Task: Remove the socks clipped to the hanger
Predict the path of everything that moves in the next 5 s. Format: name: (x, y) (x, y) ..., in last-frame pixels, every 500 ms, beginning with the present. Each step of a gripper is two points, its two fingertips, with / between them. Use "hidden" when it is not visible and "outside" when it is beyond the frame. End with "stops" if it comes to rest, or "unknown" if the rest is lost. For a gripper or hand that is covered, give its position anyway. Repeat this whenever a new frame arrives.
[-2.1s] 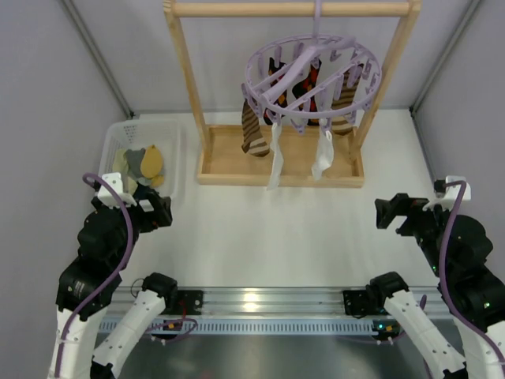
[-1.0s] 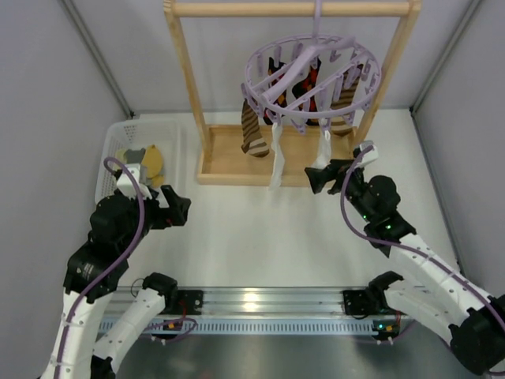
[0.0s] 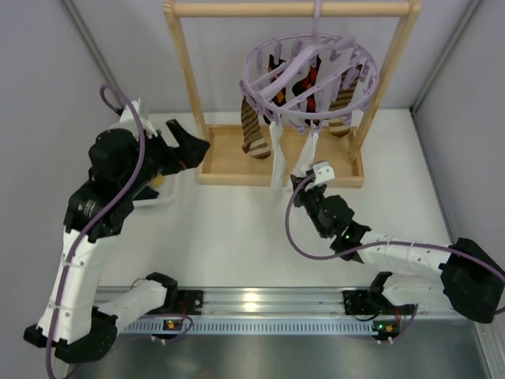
white sock: (305, 157) (285, 160) (277, 161) (276, 166) (277, 175) (280, 202) (281, 212) (229, 205) (166, 183) (159, 180) (159, 180)
white sock: (277, 153) (258, 142) (249, 133) hidden hidden hidden (251, 139) (250, 136) (254, 141) stops
brown striped sock: (253, 131) (249, 117) (252, 110) (252, 109) (251, 109) (247, 108) (252, 112) (250, 111) (255, 119) stops
brown striped sock: (343, 102) (346, 113) (348, 127) stops
red and black argyle sock: (275, 89) (296, 86) (311, 88) (309, 88) (309, 88) (302, 88) (301, 94) (296, 94) stops
red and black argyle sock: (308, 90) (329, 89) (345, 92) (342, 92) (338, 91) (336, 91) (335, 94) stops
robot's left gripper: (182, 149)/(209, 143) (266, 119)/(301, 128) (261, 114)/(289, 121) (266, 115)/(288, 120) (279, 121)/(285, 123) (279, 119)/(285, 121) (244, 129)/(278, 137) (151, 165)/(185, 164) (125, 175)/(157, 170) (129, 185)/(160, 182) (171, 183)/(202, 188)
robot's right gripper: (291, 174)/(292, 174) (272, 179)/(272, 179) (270, 179)/(271, 179) (269, 180)/(270, 180) (270, 185)/(271, 184) (276, 199)/(277, 198) (277, 209)/(278, 208) (221, 202)/(221, 201) (152, 179)/(153, 178) (148, 177)/(162, 157) (197, 185)/(217, 159)

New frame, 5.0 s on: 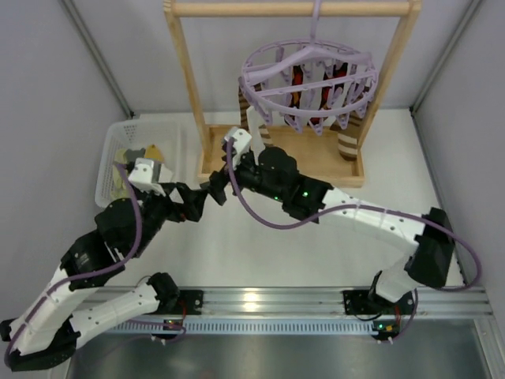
white sock: (254, 140) (253, 140) (254, 140) (253, 140) (280, 151) (300, 161) (310, 164) (310, 164) (309, 164) hidden hidden
brown striped sock: (254, 118) (253, 117) (252, 115) (253, 118) (252, 123) (259, 141) (268, 148) (268, 148) (261, 145) stops
brown striped sock: (350, 129) (350, 129) (350, 129) (349, 128) (350, 115) (343, 94) (326, 86) (325, 85) (326, 93) stops
red and black argyle sock: (296, 94) (296, 94) (296, 94) (297, 94) (289, 94) (272, 95) (259, 99) (259, 99) (261, 98) stops
red and black argyle sock: (331, 93) (331, 93) (331, 93) (330, 93) (324, 91) (303, 88) (283, 89) (286, 90) (288, 94) stops
robot's left gripper: (176, 184)/(207, 189) (228, 167)/(255, 176) (238, 154)/(260, 162) (255, 158)/(255, 158) (289, 175)/(289, 175) (302, 185)/(302, 185) (304, 187)/(304, 187) (308, 186)/(308, 186) (310, 188)/(310, 188) (312, 189)/(312, 189) (313, 193)/(313, 193)
robot's right gripper: (201, 185)/(222, 159) (282, 206)/(308, 187) (315, 213)/(342, 193) (310, 200)/(338, 186) (305, 128)/(339, 122) (281, 126)/(310, 117) (297, 123)/(322, 116) (299, 132)/(321, 126) (294, 129)/(316, 123) (296, 124)/(313, 120) (299, 122)/(306, 121)

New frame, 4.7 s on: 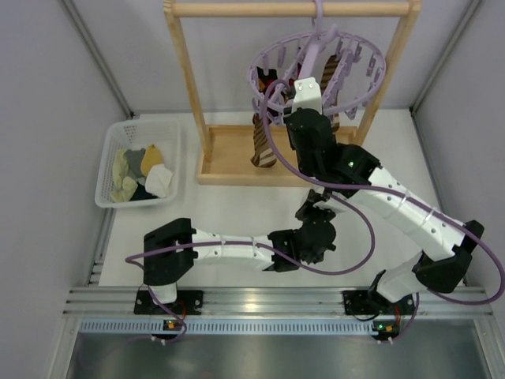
purple round clip hanger: (317, 75) (316, 74) (316, 76) (316, 77) (315, 77) (314, 77) (313, 78) (312, 79) (307, 79) (316, 80) (317, 77)
white sock: hidden hidden (234, 161) hidden hidden (141, 158) stops
brown striped sock: (263, 142) (264, 143) (274, 152) (270, 152) (266, 150) (262, 145) (258, 140) (258, 135) (259, 128) (276, 141) (303, 157)
brown striped sock: (330, 92) (328, 92) (323, 89) (321, 94) (322, 98) (325, 100) (333, 102) (337, 104) (337, 108) (342, 106) (314, 96)
red and black argyle sock: (264, 96) (264, 96) (263, 101) (259, 104) (261, 102) (264, 98) (267, 95) (270, 94) (271, 93) (273, 99) (260, 112)
red and black argyle sock: (290, 91) (290, 91) (286, 94) (280, 96) (284, 96) (288, 96) (293, 96) (297, 96) (298, 96) (299, 98) (274, 95)
robot's left gripper: (313, 190)/(313, 190) (310, 197)/(310, 197) (238, 163)/(238, 163) (156, 140)/(156, 140) (133, 154)/(155, 137) (205, 138)/(229, 141) (229, 147)/(248, 159) (253, 147)/(258, 150) (257, 146)/(257, 146) (283, 173)/(283, 173) (308, 187)/(308, 187)
robot's right gripper: (299, 123)/(310, 120) (300, 123)/(306, 121) (307, 136)/(333, 132) (333, 159)/(365, 153) (346, 171)/(378, 164) (343, 179)/(375, 172) (337, 186)/(366, 175) (316, 191)/(343, 177) (320, 187)/(346, 173) (338, 169)/(365, 159) (325, 145)/(353, 136)

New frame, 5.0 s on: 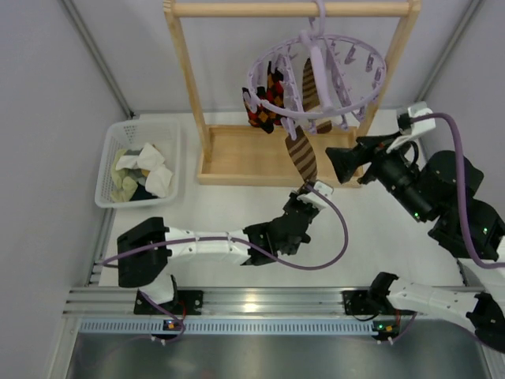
brown striped sock: (302, 156) (316, 166) (322, 170) (322, 170) (322, 172) (318, 188) (278, 185) (222, 168) (163, 154) (136, 151) (135, 151)
brown striped sock: (315, 96) (292, 96) (284, 95) (284, 94) (283, 93) (284, 93) (284, 98) (285, 99) (288, 99) (291, 98) (292, 98)
red and black argyle sock: (260, 111) (265, 134) (260, 140) (261, 140) (262, 142) (255, 142) (258, 139) (260, 140) (257, 140) (256, 136) (256, 135)
red and black argyle sock: (275, 95) (262, 103) (259, 108) (258, 108) (258, 109) (260, 111) (256, 109) (260, 111) (264, 112) stops
robot's left gripper: (308, 187)/(308, 187) (313, 187)/(313, 187) (323, 189)/(323, 189) (326, 189)/(326, 189) (329, 192)/(329, 192) (331, 193)/(331, 193) (307, 198)/(307, 198) (220, 159)/(220, 159) (134, 130)/(134, 130) (128, 145)/(147, 129) (198, 135)/(222, 132)
robot's right gripper: (327, 147)/(356, 137) (310, 137)/(337, 130) (313, 131)/(339, 125) (309, 128)/(332, 123) (309, 131)/(329, 126) (319, 124)/(325, 123) (318, 126)/(329, 124) (307, 140)/(336, 132) (323, 168)/(357, 154) (329, 179)/(362, 165) (329, 183)/(362, 169)

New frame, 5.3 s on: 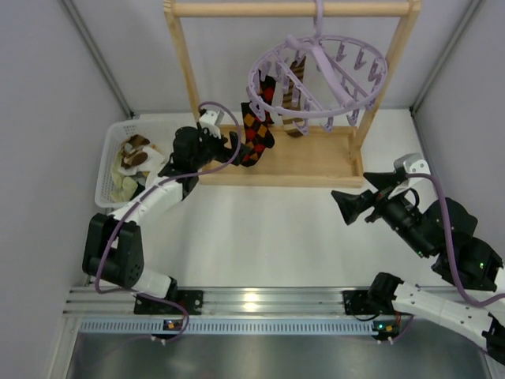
brown striped sock: (293, 98) (293, 98) (292, 99) (292, 99) (291, 99) (282, 102) (264, 106) stops
red and black argyle sock: (256, 135) (256, 135) (254, 135) (253, 139) (265, 151) (289, 159) (304, 172) (311, 175) stops
red and black argyle sock: (266, 111) (266, 111) (264, 109) (263, 108) (264, 109) (256, 114) (258, 138) (260, 135) stops
robot's left gripper: (229, 140)/(250, 148) (234, 139)/(252, 149) (257, 148)/(257, 148) (247, 149)/(247, 149) (270, 176)/(270, 176) (300, 191)/(300, 191) (309, 187)/(309, 187) (315, 188)/(315, 188) stops
robot's right gripper: (333, 190)/(363, 173) (327, 196)/(355, 176) (323, 194)/(350, 174) (323, 192)/(350, 173) (334, 186)/(361, 171) (349, 163)/(380, 153) (302, 140)/(332, 130) (283, 135)/(307, 125) (279, 134)/(300, 124) (283, 131)/(300, 123) (287, 128)/(300, 123)

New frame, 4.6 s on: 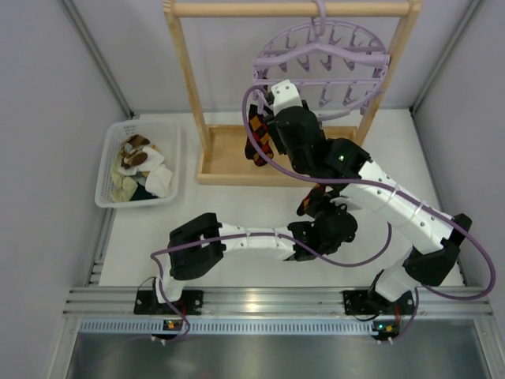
brown striped sock: (265, 107) (265, 107) (265, 107) (264, 112) (259, 129) (258, 132) (257, 128) (254, 124) (257, 119) stops
red and black argyle sock: (310, 175) (310, 178) (302, 186) (277, 188) hidden (142, 152) (148, 153) stops
red and black argyle sock: (258, 136) (264, 137) (263, 137) (262, 138) (274, 144) (281, 147) (277, 146) (272, 145) (266, 143) stops
robot's left gripper: (317, 189)/(317, 189) (317, 190)/(317, 190) (317, 193)/(317, 193) (284, 194)/(284, 194) (199, 160)/(199, 160) (137, 136)/(137, 136) (141, 141)/(160, 129) (183, 131)/(208, 123) (226, 148)/(245, 156) (248, 146)/(263, 157) (265, 152)/(265, 152)
robot's right gripper: (283, 131)/(299, 123) (288, 127)/(299, 123) (289, 126)/(297, 123) (293, 128)/(300, 125) (316, 131)/(334, 127) (326, 148)/(351, 142) (337, 161)/(362, 155) (339, 172)/(364, 165) (342, 179)/(371, 169) (333, 186)/(359, 172) (331, 188)/(356, 173)

